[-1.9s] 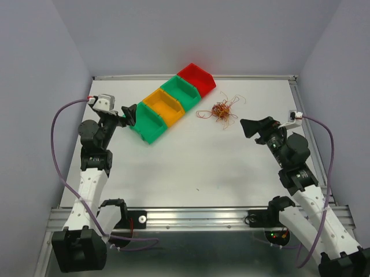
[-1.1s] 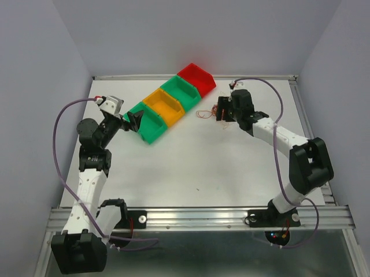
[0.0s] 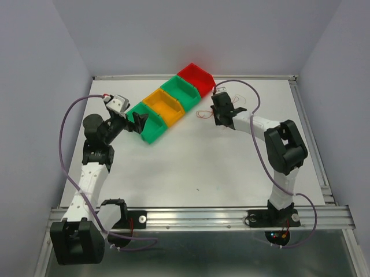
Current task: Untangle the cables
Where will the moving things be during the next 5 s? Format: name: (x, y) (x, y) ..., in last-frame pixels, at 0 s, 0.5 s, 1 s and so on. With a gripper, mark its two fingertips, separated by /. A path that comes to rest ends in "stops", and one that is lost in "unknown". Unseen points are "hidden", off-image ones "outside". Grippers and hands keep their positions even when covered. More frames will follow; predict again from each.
tangled bundle of orange and red cables: (221, 111) (216, 128) (223, 142) (223, 145) (223, 145) (220, 146) stops
thin yellow cable: hidden (218, 123) (224, 135) (224, 137) (223, 137) (224, 119) (240, 94) (249, 70) (273, 48) (248, 85) (230, 101)
thin yellow cable: hidden (216, 128) (222, 141) (221, 144) (221, 144) (218, 145) stops
robot's left gripper: (130, 104)/(148, 114) (162, 107)/(174, 122) (193, 108)/(201, 121) (218, 115)/(222, 130) (222, 120)/(226, 130) (227, 132)/(227, 134) (226, 134)/(226, 135) (226, 135)/(226, 135) (226, 135)/(226, 136) (206, 102)/(211, 113) (206, 104)/(210, 120)
robot's right gripper: (221, 119)/(221, 119) (220, 101)/(220, 101) (223, 109)/(223, 109) (222, 111)/(222, 111) (219, 113)/(219, 113) (225, 91)/(225, 91) (264, 40)/(264, 40) (275, 2)/(275, 2) outside (276, 38)/(276, 38) (237, 60)/(237, 60)

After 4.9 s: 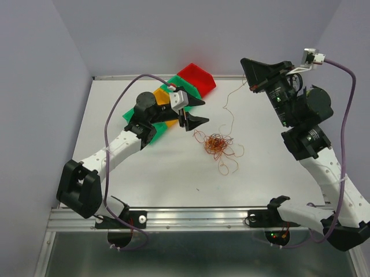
thin yellow cable: (232, 102) (214, 95) (214, 101) (214, 105) (184, 92) (155, 93) (146, 102) (144, 106) (144, 109) (146, 113) (148, 113)
robot's left gripper: (205, 103)/(209, 119) (210, 101)/(215, 113) (203, 98)/(210, 110) (210, 104)/(210, 104) (181, 82)/(181, 82) (141, 73)/(141, 73) (138, 91)/(138, 91) (137, 102)/(137, 102) (135, 108)/(135, 108) stops
robot's right gripper: (242, 58)/(242, 58) (223, 66)/(223, 66) (223, 66)/(223, 66) (220, 68)/(220, 68) (197, 77)/(197, 77) (163, 101)/(163, 101) (146, 112)/(146, 112) (142, 112)/(142, 112) (146, 120)/(146, 120) (142, 118)/(149, 116) (149, 117)/(155, 114)

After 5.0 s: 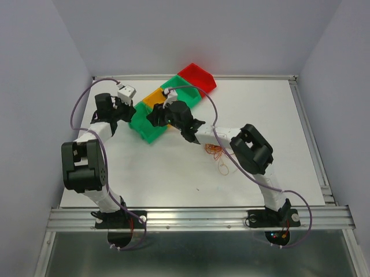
robot's left gripper: (136, 110)/(136, 110) (137, 115)/(137, 115) (136, 115)/(136, 115) (136, 115)/(136, 115) (136, 115)/(136, 115) (139, 117)/(139, 117) (140, 117)/(140, 117) (139, 115)/(140, 116) (133, 105)/(141, 110) (140, 100)/(148, 105) (145, 106)/(145, 106)
robot's right gripper: (147, 116)/(155, 113) (154, 118)/(163, 115) (163, 120)/(175, 117) (176, 121)/(176, 121) (164, 122)/(174, 119) (163, 118)/(164, 117) (149, 127)/(149, 127) stops

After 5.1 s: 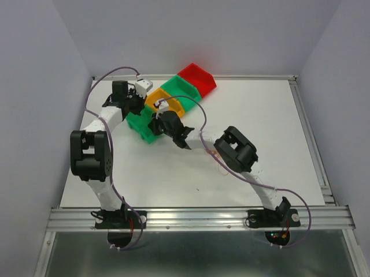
robot's left gripper: (144, 107)/(144, 107) (132, 111)/(132, 111) (139, 116)/(139, 116) (148, 116)/(148, 116) (146, 115)/(146, 115) (144, 117)/(146, 118) (140, 111)/(144, 114) (169, 111)/(175, 121) (202, 126)/(206, 138) (206, 138)/(210, 146) (210, 148)/(211, 148)
robot's right gripper: (149, 125)/(149, 125) (149, 125)/(149, 125) (149, 125)/(149, 125) (149, 125)/(149, 125) (150, 126)/(155, 124) (154, 125)/(161, 122) (162, 127)/(170, 123) (193, 135)/(205, 132) (221, 143)/(235, 144) (230, 142)/(244, 145) (232, 144)/(245, 146)

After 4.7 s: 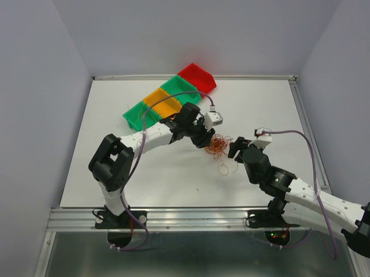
tangled bundle of orange and red cables: (218, 146) (212, 147) (205, 148) (198, 151) (200, 153) (184, 151) (155, 149) (173, 156) (201, 141) (209, 144) (220, 152)
thin yellow cable: (216, 145) (210, 146) (204, 147) (198, 149) (199, 146) (181, 127) (154, 105) (181, 112) (202, 109) (193, 93) (172, 69)
robot's left gripper: (208, 140)/(211, 145) (209, 147)/(209, 147) (204, 131)/(204, 131) (201, 133)/(201, 133) (200, 134)/(200, 134) (193, 86)/(193, 86) (149, 50)/(149, 50) (184, 77)/(184, 77) (197, 83)/(197, 83) (187, 60)/(187, 60) (149, 35)/(149, 35)
robot's right gripper: (231, 142)/(245, 145) (231, 145)/(244, 147) (213, 146)/(224, 142) (198, 140)/(207, 134) (198, 134)/(204, 131) (197, 140)/(202, 137) (205, 148)/(219, 142) (188, 149)/(199, 131) (190, 139)/(202, 129) (207, 146)/(211, 144) (213, 147)/(225, 144)

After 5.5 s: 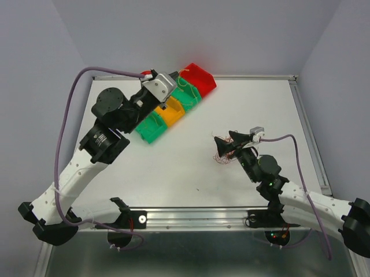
tangled bundle of orange and red cables: (226, 151) (219, 155) stops
thin yellow cable: (186, 89) (153, 110) (154, 119) (148, 116) (146, 114) (146, 113) (148, 117) (148, 120) (148, 122) stops
robot's left gripper: (178, 73)/(178, 73) (153, 87)/(153, 87) (149, 91)/(149, 91) (141, 90)/(141, 90) (139, 82)/(139, 82) (140, 83)/(140, 83) (143, 101)/(143, 101) (141, 110)/(141, 110) (144, 118)/(144, 118) (147, 120)/(148, 121) (140, 104)/(146, 111)
robot's right gripper: (214, 137)/(227, 131) (208, 137)/(224, 135) (211, 140)/(230, 140) (215, 141)/(235, 141) (215, 142)/(234, 142) (213, 142)/(233, 141) (211, 140)/(231, 139) (210, 140)/(229, 139) (210, 140)/(229, 140) (210, 142)/(230, 141) (215, 142)/(232, 142)

